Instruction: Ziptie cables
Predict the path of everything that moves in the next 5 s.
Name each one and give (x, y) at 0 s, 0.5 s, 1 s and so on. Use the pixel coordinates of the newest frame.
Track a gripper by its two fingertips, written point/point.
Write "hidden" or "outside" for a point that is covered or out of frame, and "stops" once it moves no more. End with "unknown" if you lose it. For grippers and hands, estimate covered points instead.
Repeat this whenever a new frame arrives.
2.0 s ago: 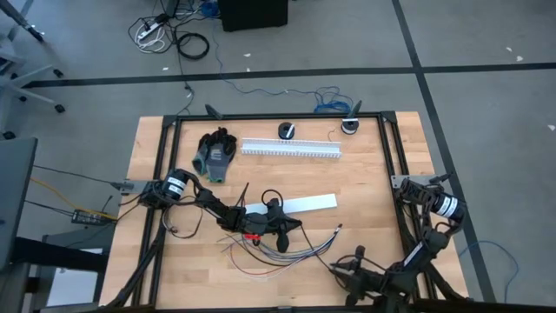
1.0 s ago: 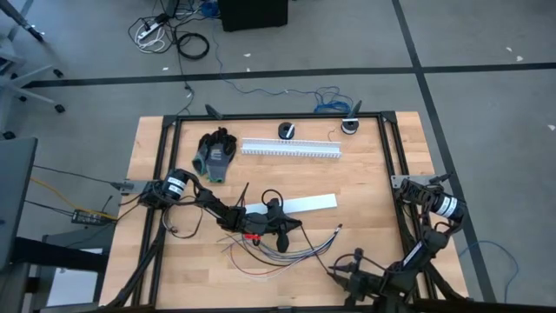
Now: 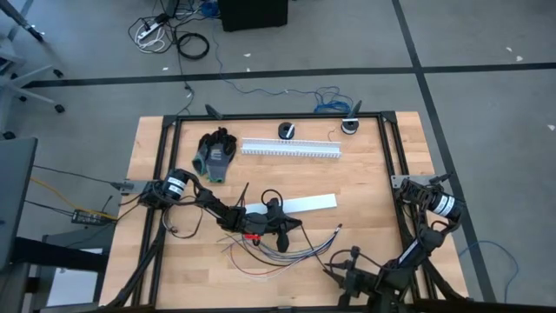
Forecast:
black zip tie: (314, 252) (313, 252) (306, 253) (304, 254) (304, 255) (305, 253) (304, 250) stops
robot's left gripper: (302, 222)/(302, 222) (302, 222)/(302, 222) (302, 222)/(302, 222) (302, 223)/(302, 223) (302, 223)/(302, 223) (302, 223)/(302, 223) (302, 223)/(302, 223) (306, 227)/(306, 227) (305, 233)/(305, 233) (304, 237)/(304, 237) (303, 238)/(303, 238)
robot's right gripper: (323, 270)/(324, 265) (321, 267)/(321, 267) (307, 277)/(307, 277) (300, 277)/(300, 276) (300, 278)/(300, 275) (303, 273)/(303, 271) (302, 274)/(302, 274) (299, 270)/(299, 270) (296, 266)/(296, 266) stops

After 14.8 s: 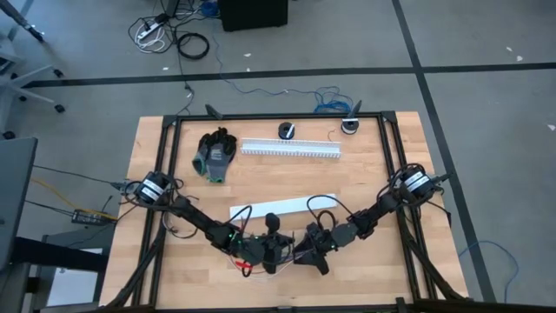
black zip tie: (294, 246) (294, 247) (295, 246) (295, 246) (296, 246) (296, 244) (296, 238) (297, 232) (297, 229) (297, 225) (299, 223)
robot's right gripper: (293, 262)/(291, 252) (300, 243)/(299, 233) (298, 239)/(296, 230) (296, 238)/(295, 231) (296, 235)/(296, 235) (294, 230)/(294, 230) (294, 220)/(294, 220) (300, 208)/(300, 208) (302, 215)/(302, 215) (299, 225)/(299, 218) (300, 229)/(299, 216)

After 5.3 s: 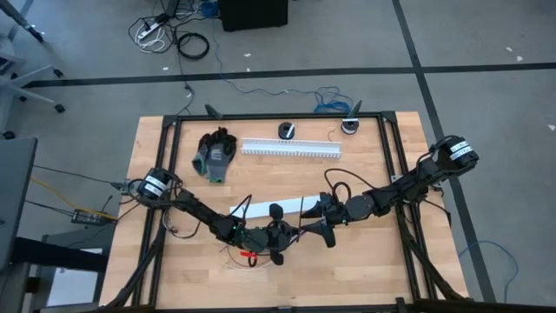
robot's left gripper: (301, 230)/(301, 230) (301, 231)/(301, 231) (302, 230)/(302, 231) (300, 224)/(300, 231) (302, 226)/(303, 233) (304, 219)/(306, 226) stops
robot's right gripper: (300, 228)/(299, 217) (298, 222)/(298, 216) (299, 221)/(299, 221) (301, 225)/(301, 225) (301, 222)/(301, 222) (301, 222)/(301, 222) (301, 222)/(301, 222) (300, 221)/(300, 221) (300, 220)/(300, 220) (300, 217)/(300, 217) (300, 214)/(300, 214)

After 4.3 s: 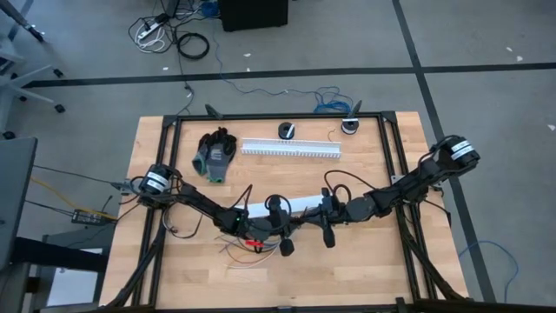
robot's right gripper: (300, 218)/(300, 218) (300, 215)/(300, 215) (303, 210)/(303, 210) stops

